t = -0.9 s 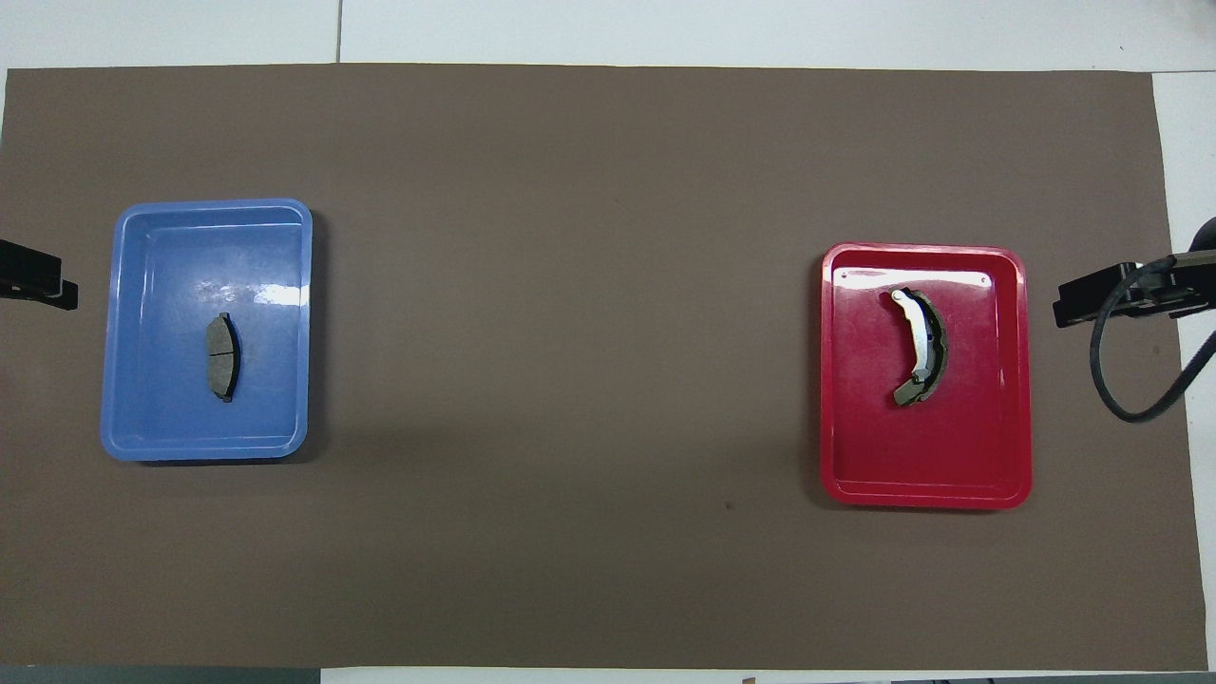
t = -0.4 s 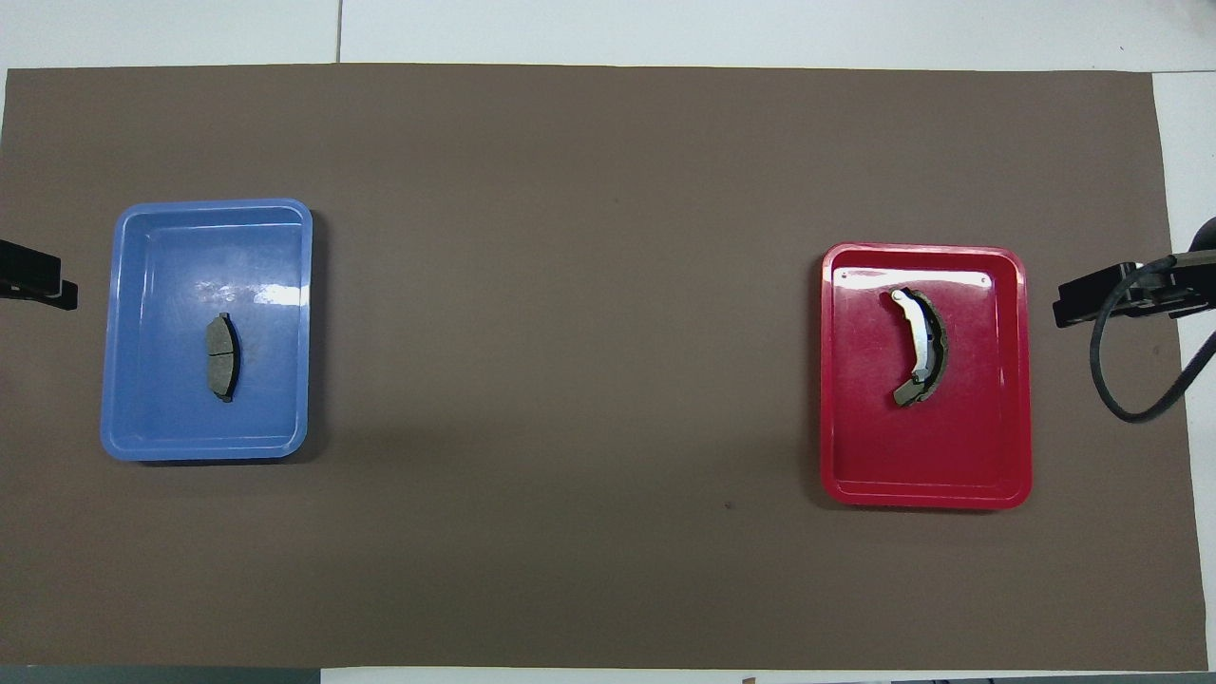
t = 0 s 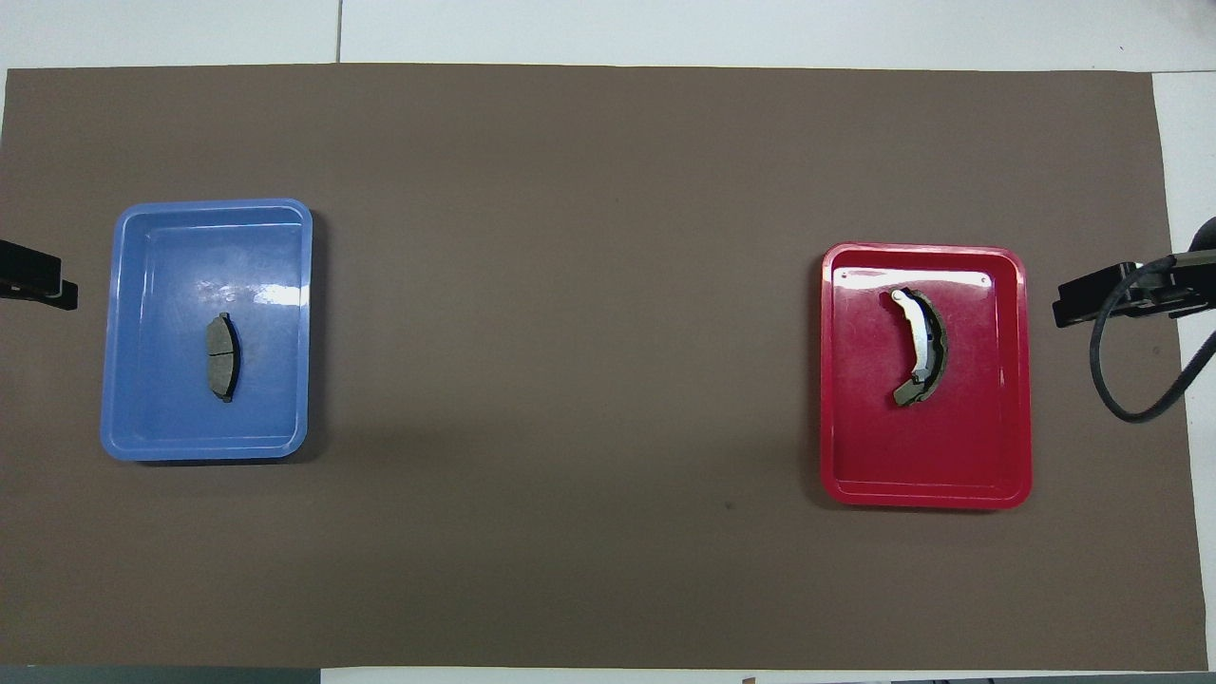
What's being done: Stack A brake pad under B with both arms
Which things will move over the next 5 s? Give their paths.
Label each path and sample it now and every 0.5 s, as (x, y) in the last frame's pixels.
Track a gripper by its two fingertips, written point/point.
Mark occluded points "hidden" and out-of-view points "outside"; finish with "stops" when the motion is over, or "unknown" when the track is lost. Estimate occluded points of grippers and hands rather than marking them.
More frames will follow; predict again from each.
small dark brake pad: (222, 357) (222, 357) (222, 357) (222, 357) (222, 357) (221, 357) (230, 348) (307, 336) (414, 339) (502, 353) hidden
robot's left gripper: (61, 296)/outside (68, 296)/outside (127, 293)/(35, 303) (219, 318)/(145, 323) (245, 344)/(181, 347) (241, 355)/(189, 358) (220, 339)/(192, 341) (247, 303)/(215, 305) (438, 336)/(408, 335) (539, 354)/(511, 352) (560, 363)/(533, 361)
robot's right gripper: (1171, 304)/(1064, 313) (1171, 304)/(1064, 313) (1171, 305)/(1064, 313) (1171, 305)/(1064, 313) (1171, 305)/(1064, 313) (1171, 305)/(1064, 313) (1171, 305)/(1064, 313) (1171, 305)/(1064, 313) (1162, 306)/(1056, 316) (992, 301)/(913, 310) (960, 321)/(892, 325)

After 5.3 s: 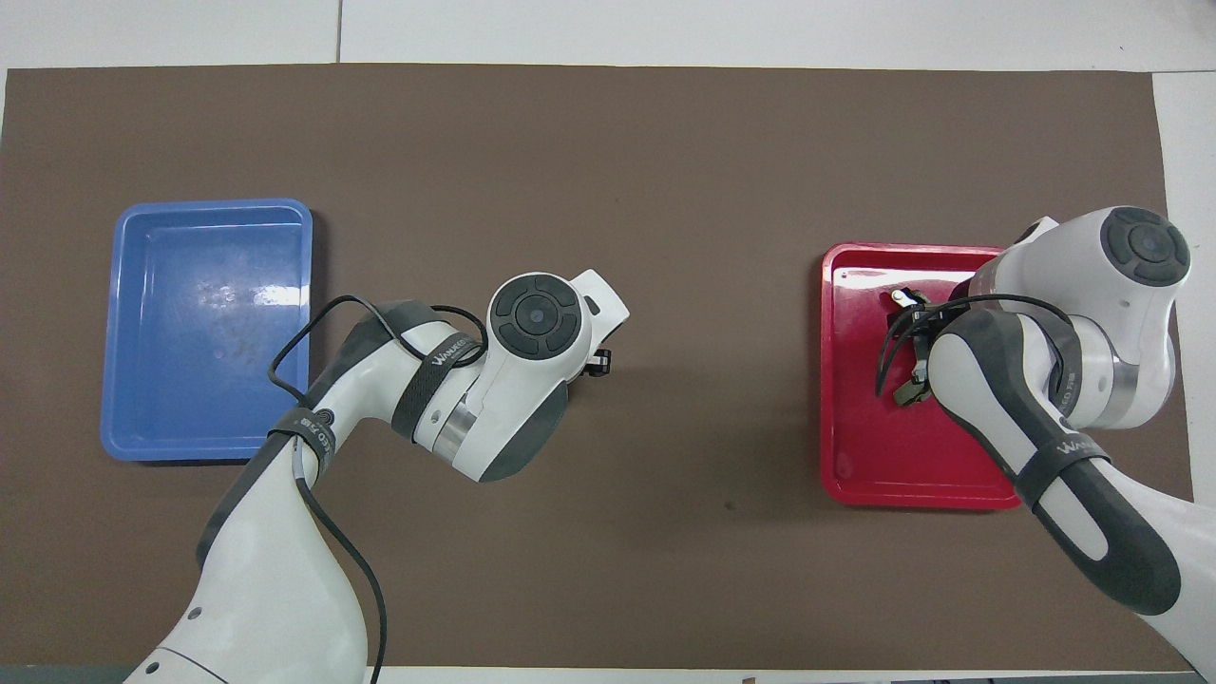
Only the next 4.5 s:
curved brake shoe: (921, 346) (921, 346) (907, 331) hidden hidden hidden hidden hidden (555, 369) (555, 369)
robot's left gripper: (570, 364)/(526, 360) (551, 334)/(482, 333) (426, 291)/(351, 294) (256, 278)/(174, 281) (113, 291)/(22, 293) (77, 304)/outside (64, 315)/outside (73, 314)/outside (65, 291)/outside (68, 283)/outside
robot's right gripper: (961, 329)/(898, 331) (948, 338)/(907, 339) (930, 322)/(899, 325) (708, 321)/(675, 329) (614, 342)/(585, 349) (592, 348)/(563, 354) (581, 356)/(552, 362) (610, 330)/(543, 341) (954, 277)/(863, 264) outside/(1111, 326)

